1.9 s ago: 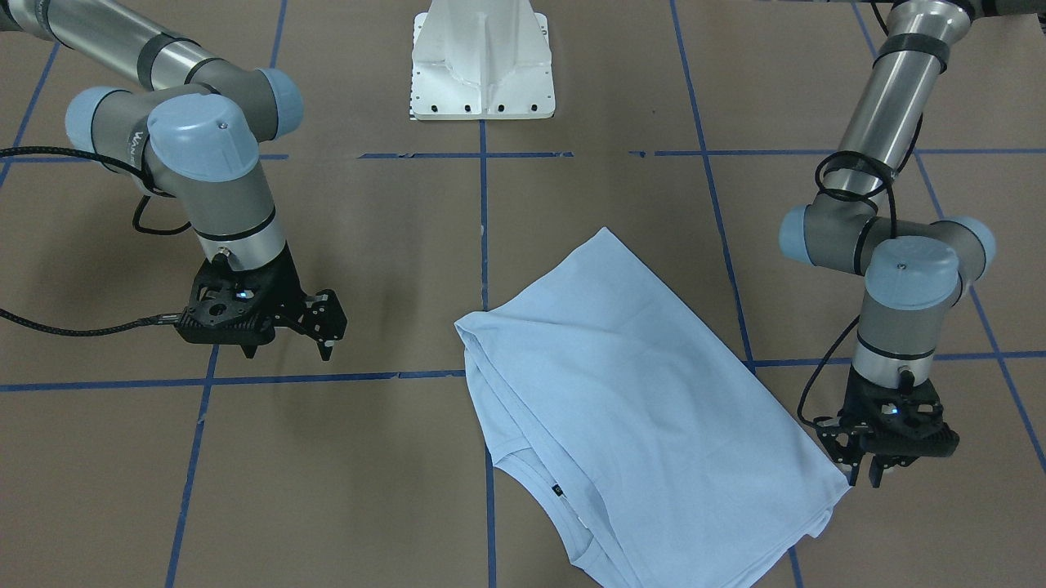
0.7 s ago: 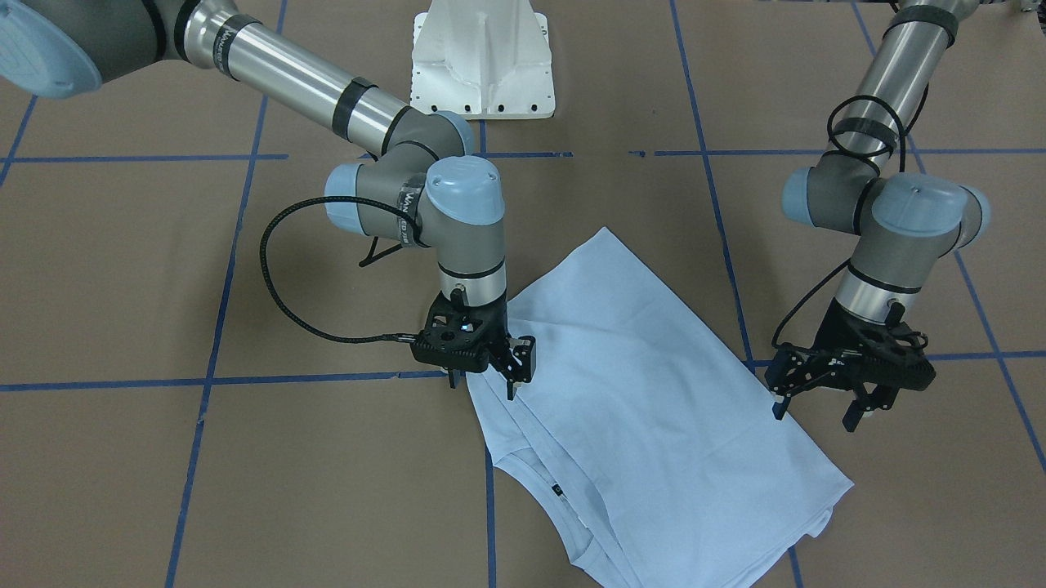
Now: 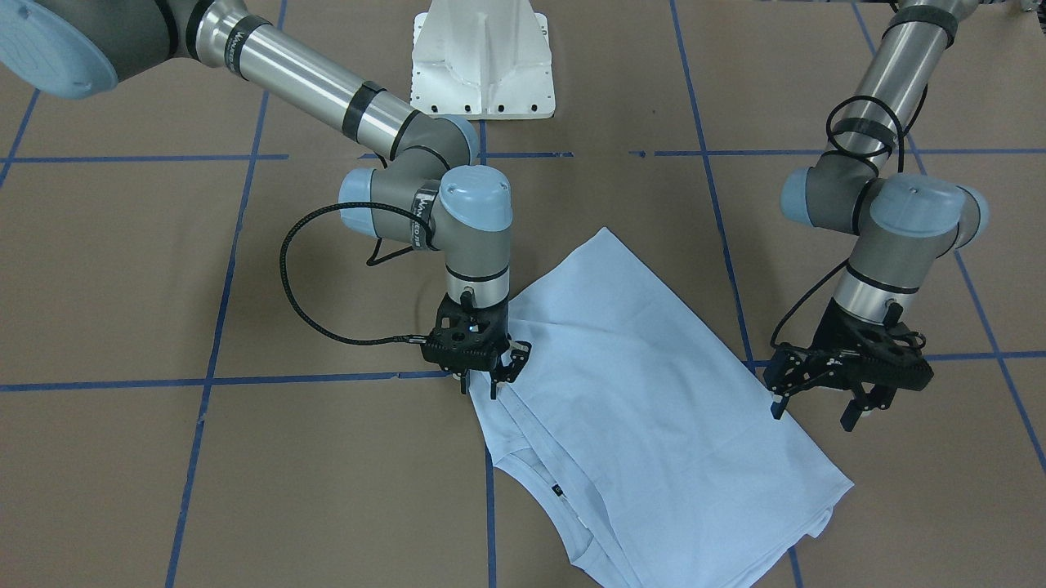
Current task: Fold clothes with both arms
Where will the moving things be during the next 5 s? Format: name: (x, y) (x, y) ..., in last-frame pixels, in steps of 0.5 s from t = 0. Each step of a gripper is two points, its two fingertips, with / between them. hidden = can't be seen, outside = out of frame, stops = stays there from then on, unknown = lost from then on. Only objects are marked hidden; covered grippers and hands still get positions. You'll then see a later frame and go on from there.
light blue T-shirt: (639, 428) (639, 428) (639, 428) (639, 428) (623, 419) (551, 381) (496, 342) (466, 311) (458, 302) stops
robot's right gripper: (496, 395)/(466, 390) (491, 395)/(464, 391) (485, 395)/(465, 392) (477, 394)/(477, 394) (465, 377)/(465, 377) (400, 304)/(400, 304) (371, 223)/(371, 223) (363, 194)/(363, 194) (370, 179)/(353, 180) (397, 156)/(349, 161) (391, 161)/(364, 164)

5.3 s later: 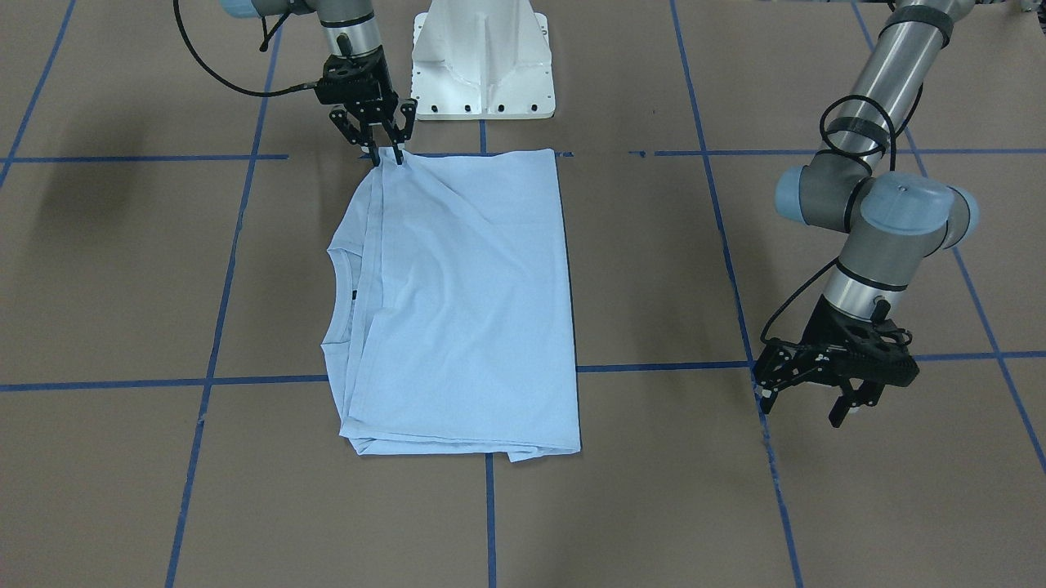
robot's left gripper: (829, 424)/(765, 411) (829, 424)/(765, 411) (825, 422)/(762, 409) (820, 421)/(757, 407) (819, 420)/(756, 407) (817, 419)/(754, 406) (788, 402)/(728, 389) (677, 284)/(624, 273) (584, 180)/(539, 174) (548, 149)/(519, 149) (547, 148)/(518, 149)
robot's right gripper: (400, 164)/(378, 166) (393, 170)/(385, 171) (384, 174)/(384, 174) (374, 179)/(373, 179) (349, 174)/(348, 174) (361, 168)/(350, 168) (396, 156)/(348, 162) (372, 166)/(326, 177) (339, 195)/(294, 201) (335, 201)/(290, 206) (334, 203)/(289, 208)

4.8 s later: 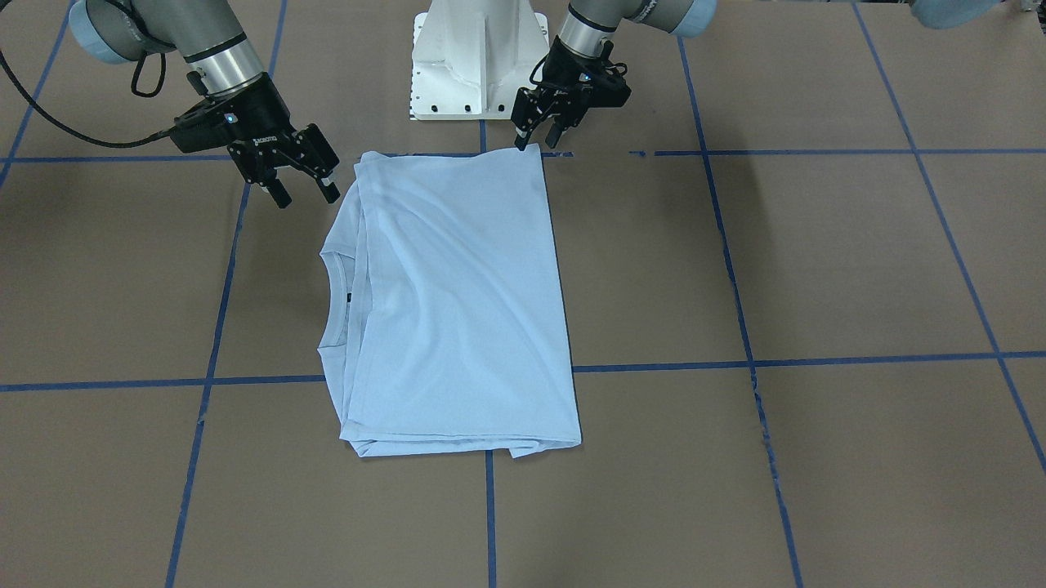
robot's left gripper: (548, 148)/(519, 150) (547, 149)/(519, 151) (547, 153)/(519, 155) (544, 154)/(521, 156) (544, 155)/(521, 157) (543, 154)/(520, 156) (538, 154)/(518, 156) (527, 155)/(524, 155) stops
robot's right gripper: (334, 203)/(289, 207) (334, 203)/(289, 208) (333, 203)/(289, 208) (333, 204)/(288, 208) (331, 206)/(287, 210) (330, 207)/(285, 211) (329, 207)/(285, 211) (330, 208)/(285, 211) (333, 219)/(287, 216) (385, 207)/(342, 194) (386, 197)/(347, 181)

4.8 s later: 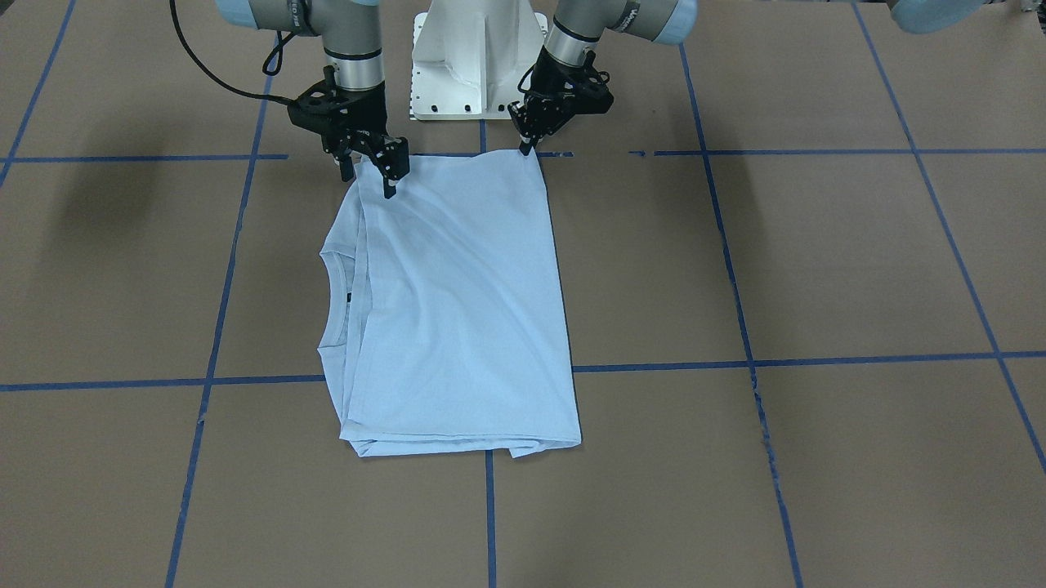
light blue T-shirt: (451, 302) (451, 302) (451, 302) (451, 302) (451, 302) (451, 302) (451, 302) (452, 275) (453, 236) (455, 210) (459, 230)
robot's left gripper: (525, 155)/(524, 155) (524, 154)/(524, 155) (525, 155)/(524, 155) (525, 155)/(524, 155) (525, 155)/(524, 155) (525, 155)/(524, 155) (525, 154)/(524, 154) (521, 149)/(520, 149) (514, 90)/(513, 90) (523, 40)/(522, 40) (534, 79)/(533, 79)
robot's right gripper: (389, 197)/(350, 182) (382, 199)/(345, 183) (378, 199)/(344, 184) (377, 198)/(344, 183) (373, 197)/(343, 183) (371, 196)/(346, 184) (363, 191)/(361, 190) (366, 187)/(365, 186) (366, 146)/(365, 145) (351, 97)/(350, 96) (364, 137)/(363, 137)

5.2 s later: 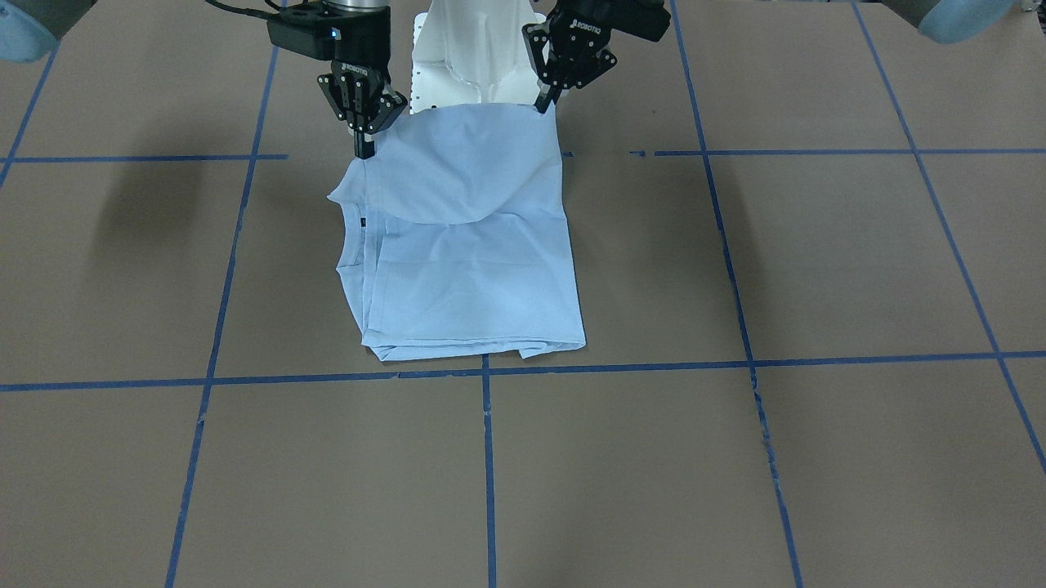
light blue T-shirt: (461, 238) (462, 258) (462, 277) (462, 287) stops
robot's left gripper: (543, 113)/(541, 113) (552, 193)/(551, 193) (555, 267)/(553, 267) (560, 294)/(559, 294) (562, 297)/(560, 297) (575, 296)/(552, 296) (605, 293)/(546, 287) stops
robot's right gripper: (366, 159)/(365, 158) (382, 228)/(380, 228) (386, 283)/(385, 283) (376, 310)/(375, 309) (377, 329)/(375, 327) (400, 336)/(362, 321) (441, 294)/(384, 282) (457, 277)/(400, 272) (455, 291)/(398, 288) (447, 323)/(388, 320) (428, 388)/(365, 380)

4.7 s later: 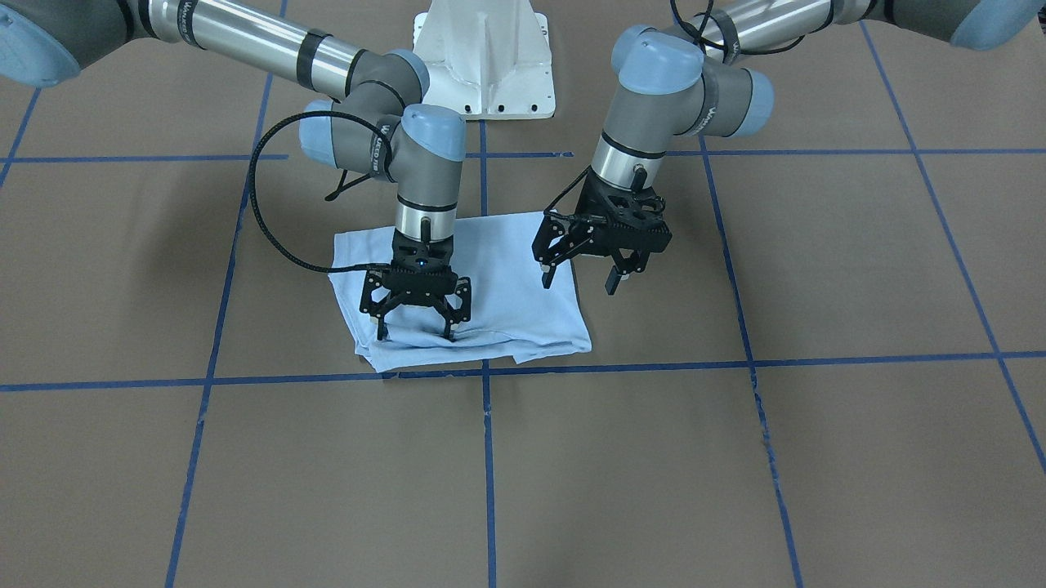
light blue T-shirt: (461, 292) (462, 294) (463, 295) (465, 297) (467, 299) (470, 301) (471, 302) (471, 302) (471, 302) (454, 314) (427, 335)
robot's left gripper: (606, 292)/(547, 286) (606, 290)/(548, 283) (599, 302)/(542, 301) (580, 311)/(525, 312) (576, 331)/(521, 335) (611, 363)/(555, 370) (623, 370)/(563, 372) (629, 363)/(568, 360) (630, 362)/(568, 359) (628, 361)/(567, 358) (640, 342)/(578, 337)
robot's right gripper: (443, 341)/(383, 337) (415, 409)/(350, 400) (419, 416)/(348, 411) (412, 403)/(341, 399) (409, 401)/(338, 398) (406, 401)/(336, 398) (426, 383)/(359, 382) (417, 336)/(356, 337) (406, 341)/(346, 342) (352, 379)/(288, 382) (319, 391)/(249, 397)

